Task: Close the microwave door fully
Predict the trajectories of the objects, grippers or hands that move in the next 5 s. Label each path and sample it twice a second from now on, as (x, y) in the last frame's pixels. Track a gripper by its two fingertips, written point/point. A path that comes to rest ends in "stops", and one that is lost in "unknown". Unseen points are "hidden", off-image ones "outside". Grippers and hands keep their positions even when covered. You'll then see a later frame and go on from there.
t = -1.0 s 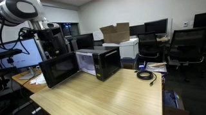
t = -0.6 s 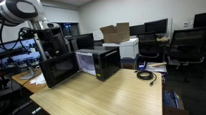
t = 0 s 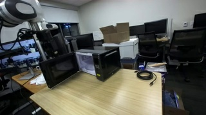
black microwave door: (60, 70) (60, 70) (60, 70) (60, 70) (60, 70) (60, 70) (61, 70) (65, 70) (73, 69) (81, 67) (84, 66)
black robot gripper: (48, 56)/(58, 53) (41, 58)/(51, 56) (35, 60)/(46, 58) (33, 62)/(43, 60) (34, 64)/(41, 62) (37, 65)/(40, 64) (44, 66)/(46, 65) (54, 65)/(56, 64) (65, 63)/(66, 62) (75, 61)/(76, 60) (84, 58)/(85, 57)

